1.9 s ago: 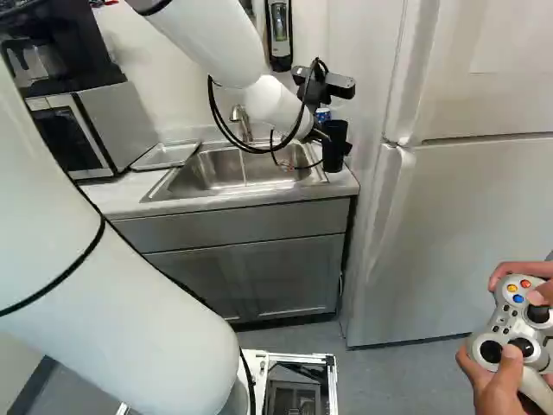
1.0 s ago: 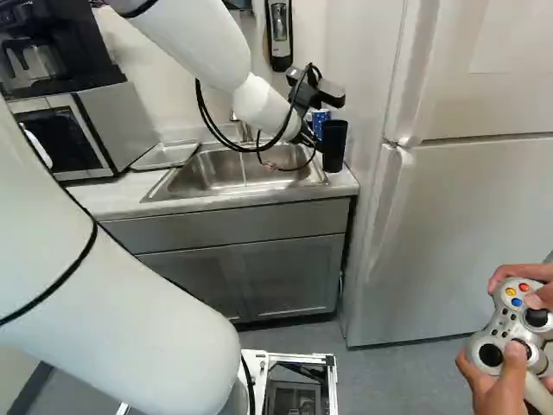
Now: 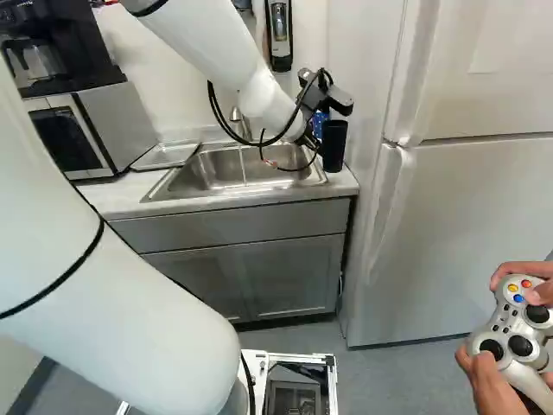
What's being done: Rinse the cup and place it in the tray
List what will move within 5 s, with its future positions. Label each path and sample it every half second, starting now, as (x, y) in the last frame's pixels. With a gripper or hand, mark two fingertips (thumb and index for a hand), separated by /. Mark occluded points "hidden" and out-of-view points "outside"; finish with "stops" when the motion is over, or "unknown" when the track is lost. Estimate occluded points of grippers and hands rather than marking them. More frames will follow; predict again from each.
robot gripper: (333, 158)/(327, 138) (338, 156)/(326, 139) (344, 153)/(324, 139) (344, 153)/(324, 139) (350, 153)/(329, 138) (353, 150)/(332, 136) (349, 148)/(329, 134) (350, 147)/(329, 133) (348, 146)/(331, 134) (344, 144)/(333, 136) (342, 141)/(332, 134)
hand on the left: (486, 352)/(461, 346) (489, 355)/(464, 348) (493, 353)/(466, 348) (518, 339)/(466, 349) (517, 342)/(466, 349) (509, 344)/(464, 349) (508, 339)/(461, 348) (507, 339)/(460, 349) (508, 340)/(462, 350) (510, 342)/(463, 350) (524, 340)/(465, 342)

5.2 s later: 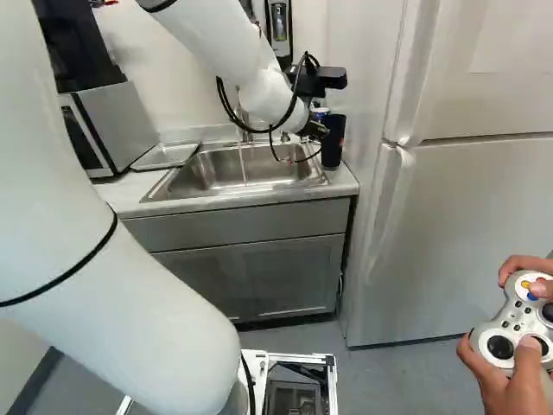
black plastic cup: (333, 141) (321, 129) (305, 124) (292, 124) (283, 132) (277, 142) (270, 147) (261, 149) (254, 153) (249, 158) (246, 161)
robot gripper: (341, 139)/(332, 132) (330, 129)/(320, 122) (313, 124)/(303, 118) (300, 124)/(290, 118) (290, 132)/(279, 126) (284, 141)/(272, 135) (278, 145)/(265, 140) (271, 146)/(256, 141) (264, 149)/(248, 146) (260, 152)/(243, 151) (257, 155)/(239, 154)
hand on the left: (529, 337)/(467, 335) (532, 332)/(466, 326) (520, 327)/(486, 330) (519, 333)/(495, 339) (525, 341)/(494, 346) (527, 345)/(489, 341) (525, 348)/(493, 345) (524, 347)/(501, 352) (524, 346)/(502, 352) (523, 347)/(505, 353) (521, 351)/(506, 354)
hand on the right: (531, 288)/(502, 284) (533, 278)/(497, 278) (526, 282)/(481, 286) (522, 289)/(477, 295) (524, 296)/(480, 302) (527, 301)/(483, 307) (526, 306)/(481, 308) (526, 310)/(479, 308) stops

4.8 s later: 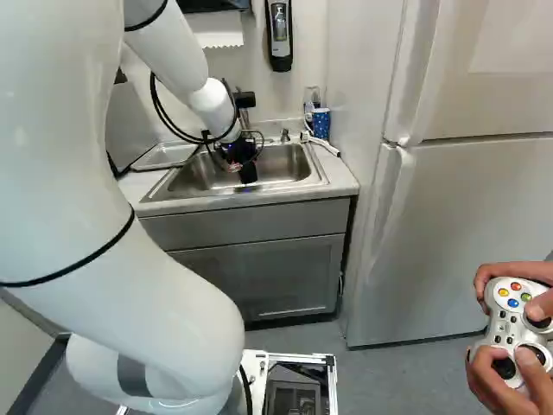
hand on the left: (522, 348)/(506, 354) (521, 353)/(506, 355) (521, 353)/(506, 355) (524, 351)/(492, 347) (530, 349)/(474, 336) (536, 344)/(476, 339) (541, 336)/(485, 339) (544, 328)/(493, 335) (551, 330)/(501, 332) (551, 328)/(504, 329) (551, 328)/(503, 328)
hand on the right: (528, 311)/(483, 310) (526, 312)/(482, 311) (526, 313)/(482, 311) (527, 311)/(484, 310) (528, 302)/(486, 308) (530, 299)/(493, 310) (531, 296)/(499, 309) (531, 290)/(502, 304) (522, 287)/(505, 300) (521, 283)/(508, 299) (527, 285)/(510, 302)

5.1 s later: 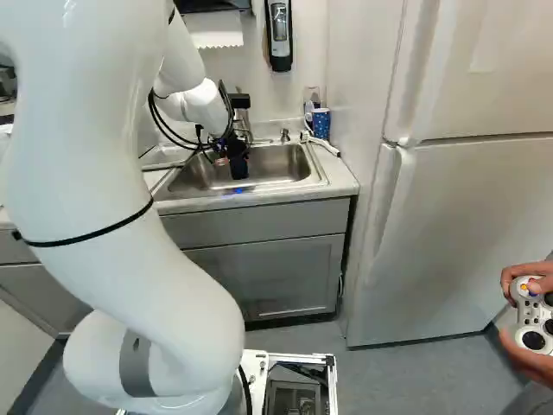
black plastic cup: (238, 158) (238, 158) (238, 158) (238, 158) (230, 159) (216, 156) (202, 150) (192, 141) (188, 135) (185, 129) (183, 124)
robot gripper: (248, 151)/(229, 151) (248, 151)/(229, 151) (248, 151)/(229, 151) (248, 151)/(229, 151) (240, 152)/(221, 152) (226, 149)/(207, 149) (212, 143)/(193, 145) (203, 134)/(183, 136) (199, 128)/(178, 129) (196, 123)/(175, 125) (194, 118)/(174, 120)
hand on the left: (551, 329)/(503, 329) (551, 331)/(507, 335) (551, 329)/(510, 333) (551, 327)/(512, 330) (551, 322)/(509, 327) (547, 315)/(502, 324) (541, 308)/(500, 319) (535, 299)/(505, 312) (532, 291)/(505, 305) (530, 288)/(510, 301) (528, 285)/(512, 297)
hand on the right: (528, 285)/(511, 303) (532, 288)/(512, 303) (536, 287)/(517, 305) (537, 285)/(518, 303) (535, 282)/(514, 300) (530, 281)/(506, 291) (526, 279)/(498, 283) (525, 275)/(493, 277) (524, 270)/(489, 272) (520, 265)/(489, 271) (518, 259)/(492, 276)

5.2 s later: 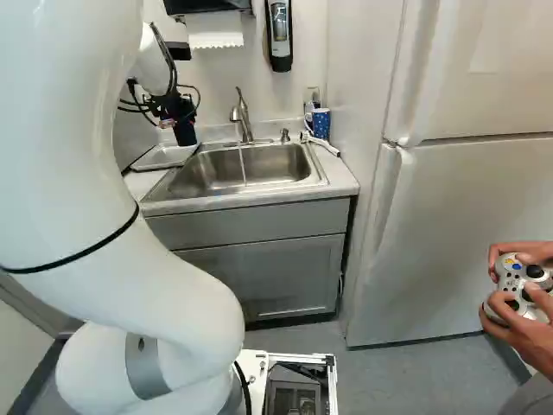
robot gripper: (194, 117)/(173, 118) (194, 119)/(173, 117) (193, 121)/(173, 115) (191, 124)/(174, 113) (189, 127)/(176, 112) (187, 128)/(179, 111) (184, 130)/(181, 110) (182, 130)/(183, 109) stops
hand on the left: (527, 284)/(513, 296) (535, 320)/(525, 335) (539, 348)/(533, 362) (538, 358)/(535, 372) (532, 353)/(530, 367) (531, 355)/(528, 370) (529, 358)/(527, 373) (526, 361)/(521, 375) (522, 365)/(507, 375) (518, 369)/(493, 376) (519, 372)/(491, 372)
hand on the right: (518, 257)/(493, 278) (519, 293)/(508, 309) (522, 322)/(518, 333) (524, 335)/(521, 344) (522, 332)/(519, 341) (520, 334)/(517, 342) (518, 337)/(515, 343) (517, 336)/(513, 342) (517, 330)/(510, 338) (517, 324)/(507, 333) (516, 323)/(507, 332)

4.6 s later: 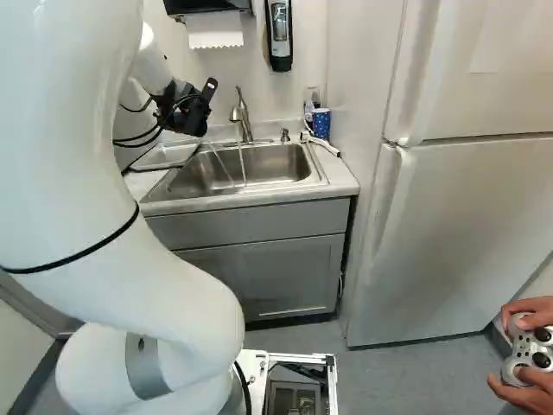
robot gripper: (178, 129)/(186, 109) (179, 129)/(185, 109) (181, 130)/(183, 109) (184, 130)/(181, 110) (187, 130)/(178, 110) (190, 127)/(176, 111) (191, 124)/(174, 112) (193, 121)/(173, 114) (193, 119)/(172, 116) stops
hand on the left: (517, 370)/(490, 376) (519, 372)/(491, 371) (521, 375)/(493, 368) (521, 381)/(498, 371) (522, 385)/(500, 373) (523, 387)/(501, 376) (524, 389)/(501, 378) (523, 388)/(500, 378) (523, 382)/(498, 373) (525, 372)/(494, 366) (527, 364)/(491, 360)
hand on the right: (517, 322)/(506, 332) (515, 323)/(507, 332) (515, 324)/(508, 333) (518, 330)/(509, 334) (518, 331)/(510, 336) (518, 333)/(511, 338) (519, 335)/(512, 340) (518, 335)/(511, 340) (517, 332)/(510, 337) stops

